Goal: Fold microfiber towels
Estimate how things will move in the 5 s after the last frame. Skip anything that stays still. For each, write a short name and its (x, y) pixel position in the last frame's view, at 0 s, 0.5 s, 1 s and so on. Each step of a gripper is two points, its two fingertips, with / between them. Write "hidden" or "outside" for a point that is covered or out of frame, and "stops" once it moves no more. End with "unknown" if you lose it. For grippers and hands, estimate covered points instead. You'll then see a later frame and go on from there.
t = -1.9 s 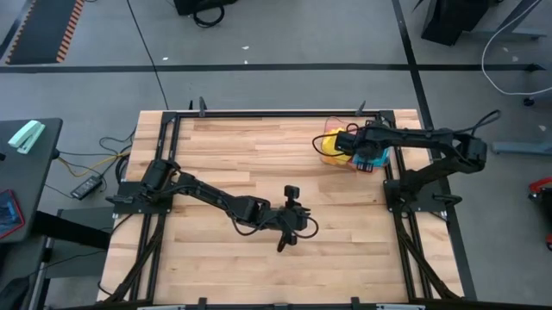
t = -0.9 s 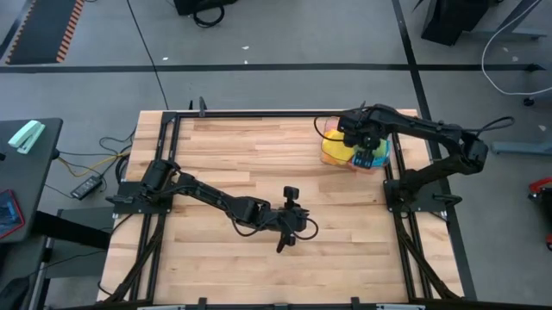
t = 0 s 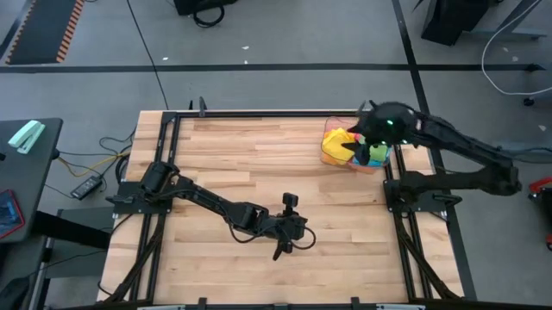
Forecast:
robot's left gripper: (307, 218)/(307, 219) (310, 226)/(310, 226) (313, 223)/(313, 223) (310, 228)/(310, 229) (289, 213)/(289, 213) (257, 197)/(257, 197) (226, 187)/(226, 187) (204, 182)/(204, 182) (200, 179)/(200, 179) (208, 171)/(208, 171) (216, 173)/(216, 175)
robot's right gripper: (341, 146)/(347, 132) (342, 168)/(342, 153) (348, 181)/(345, 165) (348, 196)/(342, 180) stops

